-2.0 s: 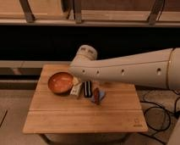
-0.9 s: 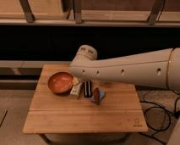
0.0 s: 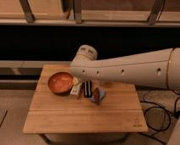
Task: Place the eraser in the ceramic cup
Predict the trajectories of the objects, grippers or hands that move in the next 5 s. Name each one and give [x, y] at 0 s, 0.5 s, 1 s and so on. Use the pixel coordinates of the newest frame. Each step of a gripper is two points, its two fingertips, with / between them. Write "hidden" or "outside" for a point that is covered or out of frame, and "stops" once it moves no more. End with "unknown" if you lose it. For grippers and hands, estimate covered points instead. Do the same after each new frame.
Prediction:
robot's right gripper: [76, 84]/[95, 75] [75, 80]/[93, 73] [76, 78]/[93, 74] [76, 87]/[92, 82] [79, 89]/[95, 83] [80, 87]/[96, 82] [83, 82]/[98, 77] [85, 84]/[101, 79] [85, 85]/[101, 80] stops

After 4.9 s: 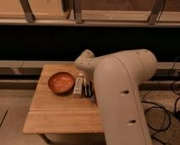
black and white striped eraser: [88, 88] [88, 88] [88, 88] [88, 88] [88, 88] [89, 87] [89, 81] [84, 70] [92, 62] [104, 59] hidden
robot's right gripper: [86, 86]/[101, 79] [85, 86]/[101, 81] [83, 86]/[98, 80] [82, 87]/[97, 81] [84, 86]/[96, 82] [87, 83]/[91, 82] [88, 76]/[89, 76] [80, 65]/[81, 65] [87, 53]/[87, 52] [108, 47]/[109, 46] [107, 47]/[108, 47]

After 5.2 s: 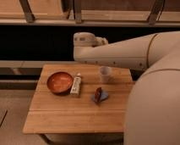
robot's right gripper: [102, 46]/[103, 45] [98, 43]/[99, 43] [98, 43]/[100, 43] [103, 47]/[104, 47] [118, 55]/[119, 55] [110, 52]/[111, 52] [105, 55]/[106, 54] [102, 51]/[103, 51] [104, 52]/[106, 52] stops

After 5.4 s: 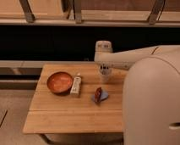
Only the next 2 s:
black and white striped eraser: [105, 64] [105, 64] [105, 64] [106, 67] [107, 70]
robot's right gripper: [103, 51]/[105, 51] [104, 51]/[105, 51] [104, 51]/[105, 51] [105, 54]/[106, 54] [107, 59]/[108, 59]

